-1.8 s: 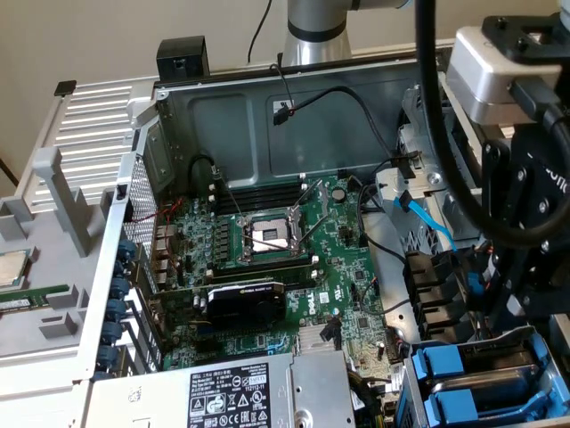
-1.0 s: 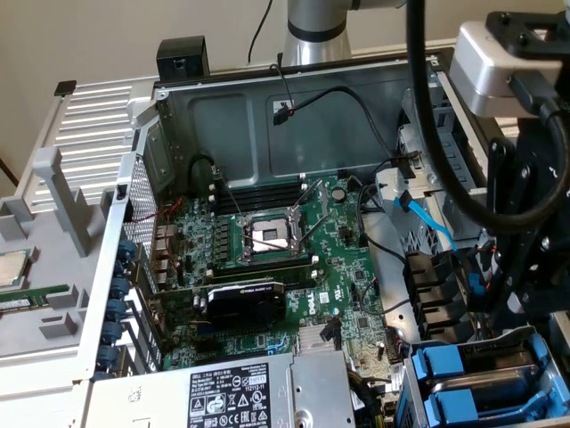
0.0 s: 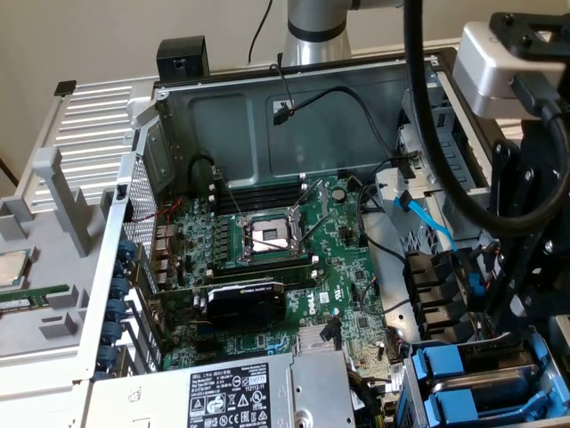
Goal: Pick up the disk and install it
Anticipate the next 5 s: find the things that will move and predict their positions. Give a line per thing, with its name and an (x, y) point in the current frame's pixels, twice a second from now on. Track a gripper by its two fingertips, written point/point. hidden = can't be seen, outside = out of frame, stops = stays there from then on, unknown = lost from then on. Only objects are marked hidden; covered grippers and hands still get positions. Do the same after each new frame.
black power cable connector: (501, 327) (499, 329) (499, 331) (500, 333) (500, 333) (500, 336) (500, 337) stops
black two-finger gripper: (495, 318)/(503, 330) (494, 320)/(501, 332) (493, 323)/(500, 334) (495, 325)/(502, 337) (493, 325)/(501, 337) (493, 328)/(501, 340) (494, 330)/(501, 342) stops

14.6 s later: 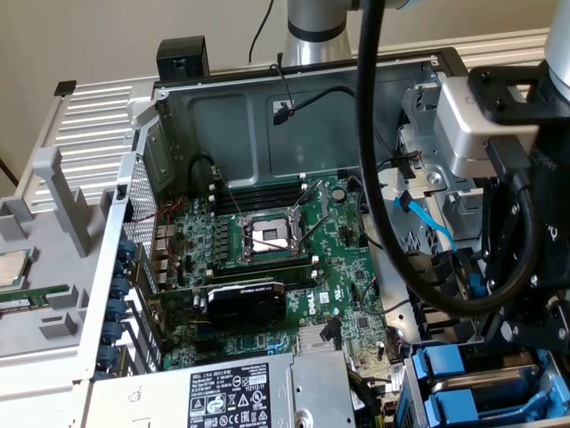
black power cable connector: (497, 347) (497, 347) (497, 348) (496, 349) (496, 349) (496, 350) (496, 350) (497, 350) (499, 348) (503, 344) (507, 341)
black two-finger gripper: (488, 342)/(494, 353) (488, 342)/(494, 354) (487, 343)/(493, 354) (487, 343)/(493, 355) (486, 344)/(493, 356) (486, 344)/(493, 356) (486, 344)/(493, 356) (485, 341)/(493, 361) (484, 332)/(497, 361) (487, 323)/(501, 353) (493, 304)/(508, 334)

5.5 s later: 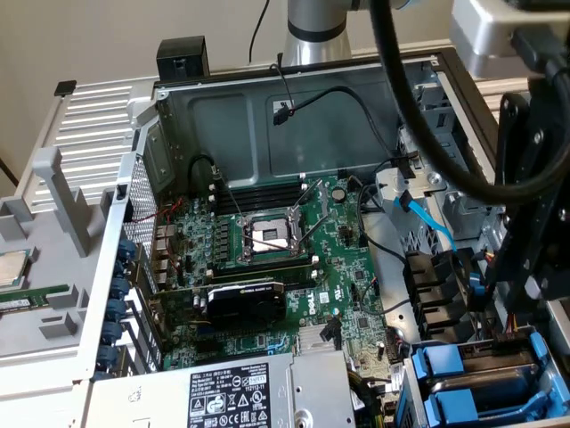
black two-finger gripper: (501, 283)/(517, 312) (501, 263)/(517, 294) (497, 250)/(513, 282) (493, 244)/(509, 276) (490, 243)/(507, 275) (488, 243)/(505, 275) (486, 244)/(502, 276) (484, 245)/(499, 277) (482, 246)/(497, 277) (477, 252)/(491, 283) (471, 259)/(485, 290)

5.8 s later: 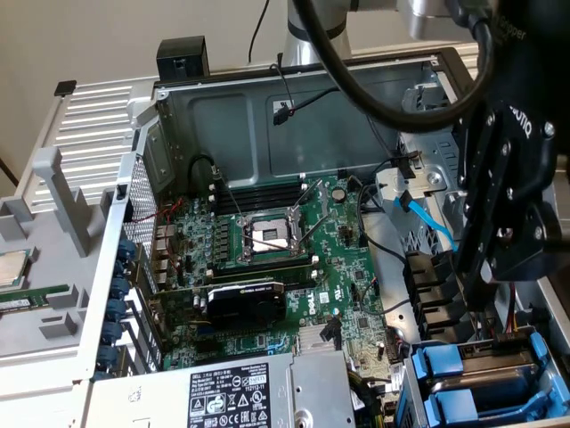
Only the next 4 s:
black two-finger gripper: (462, 270)/(476, 300) (461, 273)/(474, 303) (460, 276)/(473, 306) (459, 278)/(471, 309) (458, 280)/(470, 310) (458, 282)/(469, 310) (461, 289)/(469, 306) stops

